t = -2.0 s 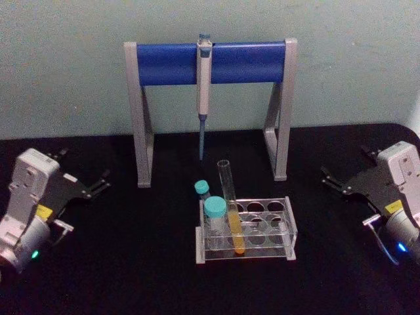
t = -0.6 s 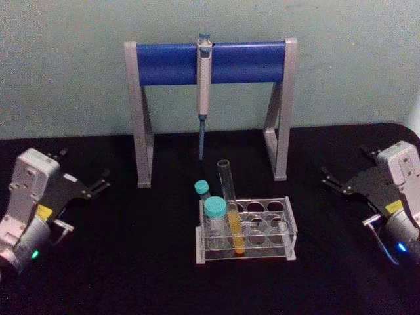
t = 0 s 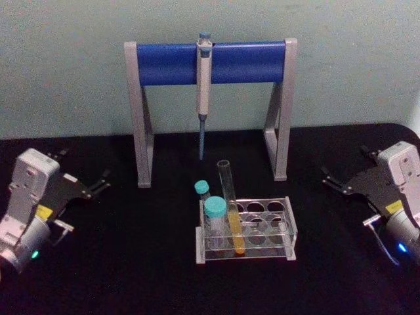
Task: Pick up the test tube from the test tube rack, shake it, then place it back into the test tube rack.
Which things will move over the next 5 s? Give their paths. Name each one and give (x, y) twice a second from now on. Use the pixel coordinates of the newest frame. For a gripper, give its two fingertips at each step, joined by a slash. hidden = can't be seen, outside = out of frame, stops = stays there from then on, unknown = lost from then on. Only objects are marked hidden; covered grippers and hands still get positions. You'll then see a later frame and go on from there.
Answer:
glass test tube with orange liquid: (232, 207) (232, 207) (232, 207) (232, 207) (232, 207) (232, 207) (232, 207) (232, 206) (233, 204) (234, 199) (238, 188)
robot's right gripper: (326, 169)/(363, 148) (305, 185)/(342, 162) (268, 204)/(300, 178) (221, 202)/(249, 175) (211, 198)/(238, 171) (211, 198)/(237, 171) (215, 192)/(232, 175) (222, 187)/(228, 181) (222, 187)/(228, 181) (229, 184)/(235, 178) (236, 177)/(243, 170)

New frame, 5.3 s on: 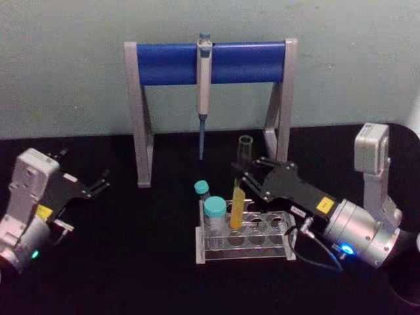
glass test tube with orange liquid: (240, 182) (253, 174) (265, 167) (278, 159) (256, 159) (254, 149) (256, 147) (255, 148) (254, 149) (262, 147) (268, 148)
robot's right gripper: (236, 162)/(243, 156) (245, 132)/(253, 126) (253, 127)/(260, 121) (272, 141)/(280, 135) (246, 143)/(253, 137) (250, 128)/(257, 123) (268, 128)/(276, 122) (259, 152)/(266, 146) (244, 134)/(251, 128) (253, 128)/(260, 123) (278, 133)/(286, 127)

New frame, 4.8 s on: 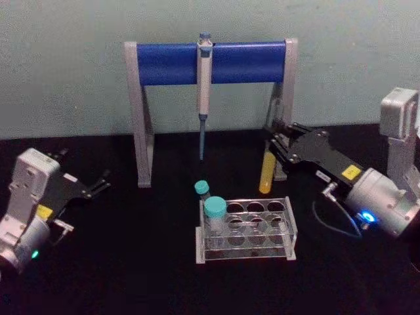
glass test tube with orange liquid: (272, 146) (262, 152) (252, 158) (261, 152) (263, 150) (262, 153) (255, 162) (245, 175) (242, 182) (240, 189) (236, 202)
robot's right gripper: (268, 127)/(276, 121) (266, 153)/(274, 147) (243, 145)/(250, 139) (258, 130)/(265, 125) (259, 130)/(266, 125) (258, 132)/(265, 127) (251, 139)/(258, 133) (239, 158)/(245, 151) (237, 162)/(243, 156) (235, 171)/(240, 164) (229, 185)/(234, 178)

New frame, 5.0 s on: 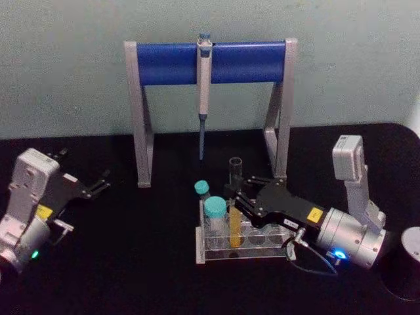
robot's right gripper: (229, 185)/(234, 178) (229, 188)/(235, 181) (229, 188)/(235, 182) (223, 194)/(239, 176) (219, 199)/(243, 172) (221, 187)/(245, 157) (262, 143)/(294, 117) (316, 162)/(356, 148) (314, 197)/(353, 188) (299, 213)/(337, 203) (298, 215)/(335, 204)

